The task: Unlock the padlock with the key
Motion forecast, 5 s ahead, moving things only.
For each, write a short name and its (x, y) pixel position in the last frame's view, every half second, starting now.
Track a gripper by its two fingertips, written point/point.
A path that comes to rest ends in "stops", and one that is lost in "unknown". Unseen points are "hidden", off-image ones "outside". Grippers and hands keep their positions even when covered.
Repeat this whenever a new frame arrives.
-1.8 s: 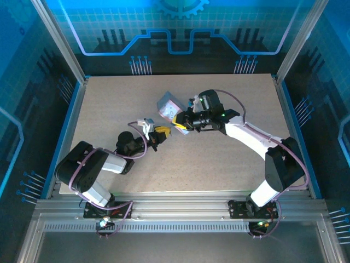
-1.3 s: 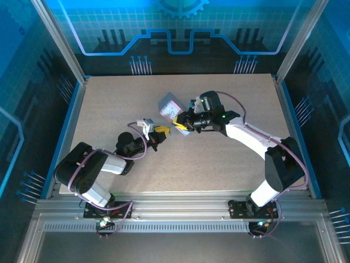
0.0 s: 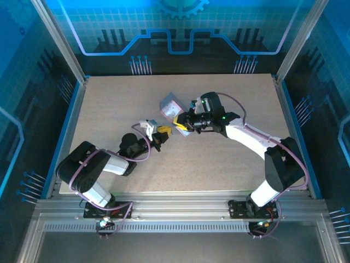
light blue tin box: (177, 114) (177, 113) (177, 113) (181, 120) (182, 124) (182, 127) stops
small blue padlock: (174, 126) (175, 126) (176, 126) (178, 133) (179, 140) (179, 144) stops
small metal key: (172, 128) (173, 128) (175, 129) (177, 136) (177, 144) (177, 148) stops
robot's left gripper: (170, 129)/(170, 129) (172, 128)/(172, 128) (174, 128)/(174, 128) (177, 137)/(177, 137) (176, 148)/(176, 148) (175, 150)/(175, 150) (176, 150)/(176, 150) (176, 149)/(176, 149) (176, 149)/(176, 149) (175, 151)/(175, 151) (175, 153)/(175, 153)
robot's right gripper: (175, 123)/(177, 124) (176, 123)/(177, 124) (177, 124)/(179, 125) (179, 132)/(181, 133) (176, 142)/(182, 144) (177, 144)/(184, 147) (176, 141)/(181, 145) (174, 140)/(181, 144) (177, 140)/(179, 141) (178, 143)/(179, 143) (179, 144)/(179, 144)

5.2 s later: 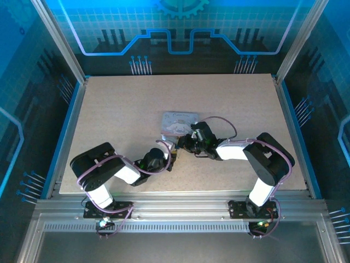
light blue tin box: (179, 127) (179, 126) (179, 126) (179, 126) (179, 126) (179, 126) (178, 126) (176, 126) (172, 126) (168, 125) (167, 126)
small blue padlock: (177, 145) (177, 144) (176, 144) (176, 144) (176, 144) (176, 143) (175, 143) (174, 143) (172, 143) (170, 143) (169, 144)
robot's left gripper: (175, 153)/(175, 153) (177, 154)/(177, 154) (174, 151)/(174, 151) (174, 152)/(174, 152) (174, 150)/(174, 150) (172, 151)/(172, 151) (172, 151)/(172, 151) (172, 150)/(172, 150) (172, 151)/(172, 151) (171, 151)/(171, 151) (168, 153)/(170, 153)
robot's right gripper: (178, 144)/(180, 144) (176, 142)/(181, 145) (174, 142)/(179, 145) (173, 141)/(179, 145) (173, 140)/(177, 144) (181, 146)/(188, 150) (181, 150)/(188, 154) (174, 146)/(179, 149) (169, 144)/(175, 148) (169, 145)/(172, 147) (171, 147)/(172, 147)

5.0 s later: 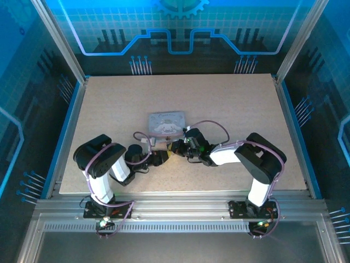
small blue padlock: (169, 144) (176, 144) hidden hidden hidden hidden hidden hidden hidden hidden hidden
small metal key: (170, 149) (179, 149) hidden hidden hidden hidden hidden hidden hidden hidden hidden
robot's left gripper: (168, 153)/(170, 153) (164, 151)/(167, 151) (160, 144)/(164, 145) (153, 148)/(159, 148) (158, 152)/(162, 152) (157, 142)/(160, 142) (157, 138)/(160, 138) (157, 136)/(161, 136) (154, 138)/(158, 137) (152, 139)/(156, 139) (152, 141)/(156, 141)
robot's right gripper: (171, 147)/(171, 147) (180, 147)/(180, 147) (183, 146)/(183, 146) (177, 146)/(177, 146) (177, 144)/(177, 144) (176, 141)/(176, 141) (175, 141)/(175, 141) (173, 139)/(173, 139) (173, 138)/(173, 138) (173, 137)/(173, 137) (170, 136)/(170, 136)

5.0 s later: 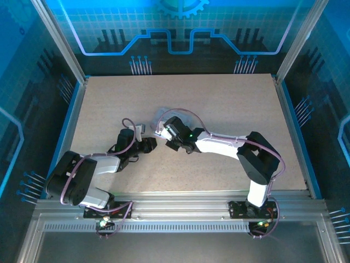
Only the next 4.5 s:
robot's left gripper: (152, 141)/(156, 141) (149, 139)/(153, 139) (148, 139)/(152, 138) (146, 140)/(151, 140) (158, 149)/(164, 149) (149, 143)/(157, 144) (116, 125)/(135, 124) (107, 130)/(125, 129) (110, 123)/(129, 123) (113, 122)/(130, 121)
robot's right gripper: (170, 136)/(170, 136) (168, 135)/(168, 135) (166, 133)/(166, 133) (193, 126)/(193, 126) (204, 143)/(204, 143) (204, 137)/(214, 139) (234, 119)/(254, 121) (235, 131)/(254, 132) (230, 125)/(249, 125) (231, 121)/(250, 121)

